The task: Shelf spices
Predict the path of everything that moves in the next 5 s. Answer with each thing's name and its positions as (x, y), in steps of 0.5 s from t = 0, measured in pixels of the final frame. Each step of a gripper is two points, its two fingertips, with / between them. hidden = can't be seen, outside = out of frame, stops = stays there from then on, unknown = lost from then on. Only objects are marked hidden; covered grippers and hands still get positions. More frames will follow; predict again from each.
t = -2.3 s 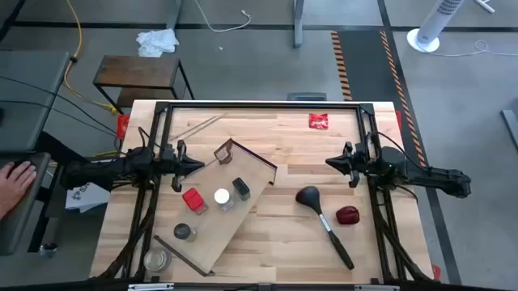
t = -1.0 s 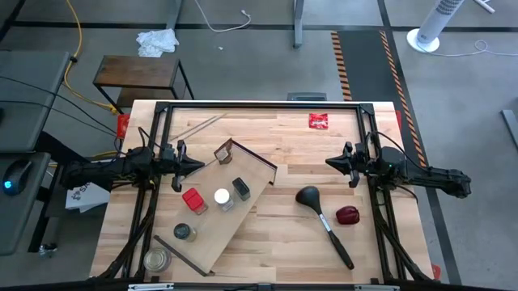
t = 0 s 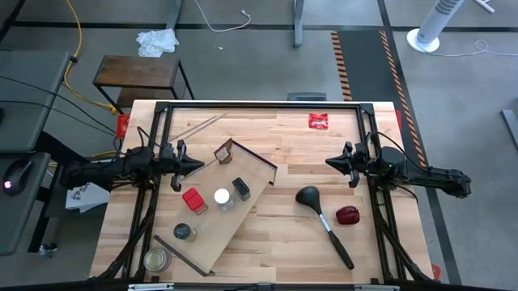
wooden shelf with black frame: (217, 207) (217, 207) (217, 207) (217, 207) (217, 207) (217, 206) (225, 195) (234, 182) (236, 177) (236, 177) (236, 169)
brown spice pouch: (224, 152) (224, 152) (224, 152) (224, 152) (224, 152) (224, 151) (227, 141) (229, 129) (229, 126) (229, 126) (233, 118)
black rectangular spice tin: (241, 189) (241, 189) (241, 189) (241, 189) (241, 189) (242, 188) (248, 174) (254, 158) (255, 152) (255, 152) (256, 146)
white-lidded spice jar: (223, 199) (223, 199) (223, 199) (223, 199) (223, 199) (224, 198) (232, 186) (241, 170) (244, 165) (244, 165) (243, 157)
red spice tin: (194, 201) (194, 201) (194, 201) (194, 201) (194, 201) (195, 200) (204, 190) (214, 178) (216, 175) (216, 175) (216, 163)
black-lidded spice jar: (185, 232) (185, 232) (185, 232) (185, 232) (185, 232) (186, 231) (198, 221) (213, 208) (218, 204) (218, 204) (214, 192)
robot's left gripper: (204, 164)/(204, 164) (167, 114)/(167, 114) (170, 110)/(170, 110) (149, 86)/(149, 86) (148, 90)/(148, 90) (156, 107)/(156, 107) (169, 154)/(169, 154) (180, 176)/(180, 176) (183, 238)/(183, 238) (207, 234)/(207, 234) (196, 214)/(196, 214)
robot's right gripper: (325, 161)/(325, 161) (325, 161)/(325, 161) (328, 153)/(328, 153) (309, 161)/(309, 161) (271, 175)/(271, 175) (272, 169)/(272, 169) (276, 151)/(276, 151) (275, 130)/(275, 130) (272, 118)/(272, 118) (276, 116)/(276, 116) (279, 115)/(279, 115)

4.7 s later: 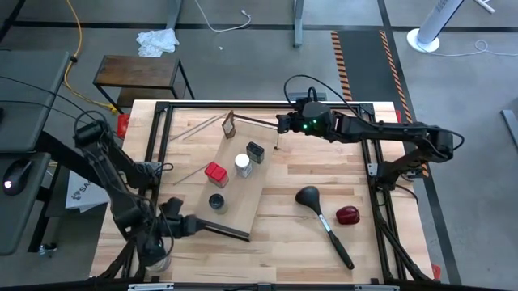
wooden shelf with black frame: (236, 177) (236, 164) (235, 159) (235, 158) (234, 158) (232, 160) (235, 159) (240, 156) (244, 156) (248, 158) (253, 159)
brown spice pouch: (229, 126) (236, 112) (240, 106) (240, 104) (240, 105) (241, 107) (252, 112) (267, 118) (277, 123) (284, 127) (292, 132)
black rectangular spice tin: (255, 152) (257, 141) (257, 136) (257, 135) (257, 136) (256, 140) (259, 146) (262, 152) (266, 156) (270, 160) (274, 163)
white-lidded spice jar: (244, 165) (242, 151) (242, 144) (242, 143) (241, 144) (239, 146) (240, 150) (243, 150) (247, 152) (251, 153) (255, 155)
red spice tin: (216, 175) (215, 156) (215, 148) (215, 146) (215, 147) (213, 148) (215, 146) (221, 139) (228, 137) (234, 137) (240, 137)
black-lidded spice jar: (218, 204) (211, 184) (209, 173) (208, 171) (207, 172) (203, 172) (200, 169) (200, 156) (204, 152) (208, 149) (213, 146)
robot's left gripper: (204, 226)/(204, 226) (189, 197)/(189, 197) (179, 171)/(179, 171) (179, 197)/(179, 197) (180, 186)/(180, 186) (175, 179)/(175, 179) (176, 171)/(176, 171) (181, 156)/(181, 156) (188, 147)/(188, 147) (195, 143)/(195, 143) (187, 138)/(187, 138)
robot's right gripper: (276, 116)/(276, 116) (281, 117)/(281, 117) (294, 104)/(294, 104) (288, 113)/(288, 113) (282, 116)/(282, 116) (279, 124)/(279, 124) (284, 134)/(284, 134) (294, 148)/(294, 148) (300, 166)/(300, 166) (309, 168)/(309, 168) (317, 150)/(317, 150)

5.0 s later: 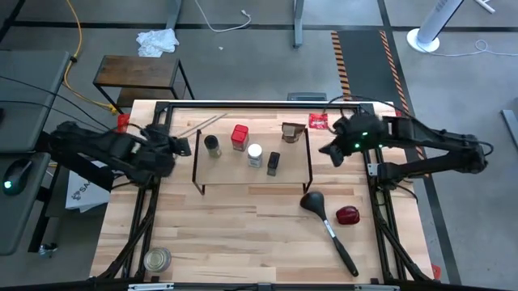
brown spice pouch: (292, 132) (292, 132) (292, 132) (291, 136) (288, 178) (285, 220) (271, 235) (269, 224) (265, 223) stops
robot's left gripper: (187, 138)/(187, 138) (183, 118)/(185, 120) (182, 118)/(187, 124) (183, 124)/(189, 131) (181, 121)/(187, 130) (195, 136)/(200, 142) (205, 149)/(210, 157) (204, 149)/(209, 158) (204, 151)/(209, 160) (203, 155)/(207, 165) (200, 154)/(205, 165)
robot's right gripper: (317, 150)/(317, 150) (305, 135)/(310, 125) (296, 135)/(302, 122) (289, 137)/(290, 136) (298, 139)/(298, 139) (280, 223)/(280, 223) (263, 231)/(263, 231) (262, 223)/(262, 223) (257, 221)/(259, 213) (264, 200)/(270, 190) (260, 179)/(261, 179)

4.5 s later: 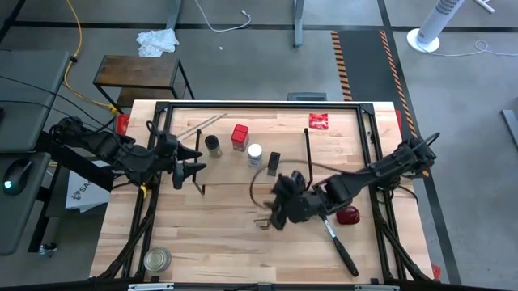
robot's right gripper: (264, 200)/(270, 190) (260, 179)/(261, 179) (268, 169)/(268, 169) (295, 168)/(295, 168) (278, 184)/(282, 181) (272, 181)/(288, 174) (272, 167)/(289, 163) (273, 158)/(289, 155) (281, 174)/(285, 171) (289, 228)/(293, 224) (282, 232)/(288, 225)

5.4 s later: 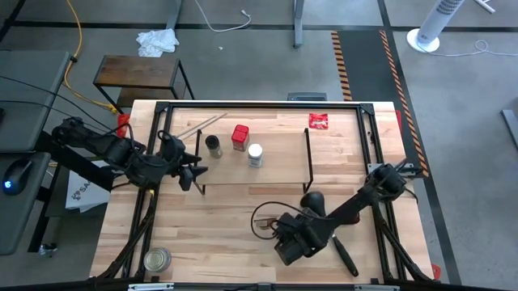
black-lidded spice jar: (213, 146) (213, 146) (213, 146) (213, 146) (213, 146) (213, 149) (204, 175) (172, 235) hidden (181, 234) (181, 234)
robot's left gripper: (202, 159)/(208, 168) (197, 144)/(204, 156) (205, 141)/(206, 159) (210, 135)/(212, 152) (214, 135)/(215, 152) (214, 136)/(215, 151) (206, 163)/(205, 173) (177, 228)/(175, 241) (182, 225)/(181, 241) (179, 210)/(183, 229) (182, 189)/(188, 207)
robot's right gripper: (284, 235)/(291, 225) (296, 233)/(303, 222) (297, 232)/(305, 221) (296, 232)/(304, 221) (296, 230)/(304, 220) (296, 230)/(304, 219) (297, 230)/(305, 219) (299, 229)/(306, 218) (299, 231)/(306, 219) (292, 220)/(298, 207) (258, 161)/(269, 150)

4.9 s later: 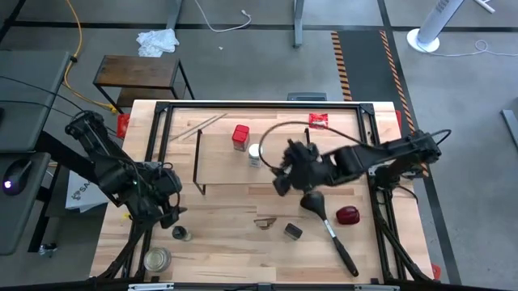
white-lidded spice jar: (255, 155) (255, 155) (255, 155) (255, 154) (278, 165) hidden hidden hidden hidden (324, 227) (324, 227)
robot's left gripper: (180, 191)/(187, 209) (184, 186)/(190, 205) (185, 184)/(191, 203) (186, 184)/(192, 202) (187, 181)/(194, 199) (190, 176)/(198, 193) (187, 182)/(195, 199) (187, 182)/(196, 198) (189, 178)/(198, 194) (217, 133)/(229, 145) (228, 128)/(244, 131)
robot's right gripper: (270, 169)/(281, 158) (252, 158)/(263, 144) (250, 156)/(259, 142) (249, 162)/(255, 146) (268, 163)/(272, 153) (301, 224)/(306, 214) (309, 230)/(317, 223) (309, 232)/(323, 222) (317, 228)/(331, 214) (307, 204)/(321, 193) (300, 206)/(314, 194)

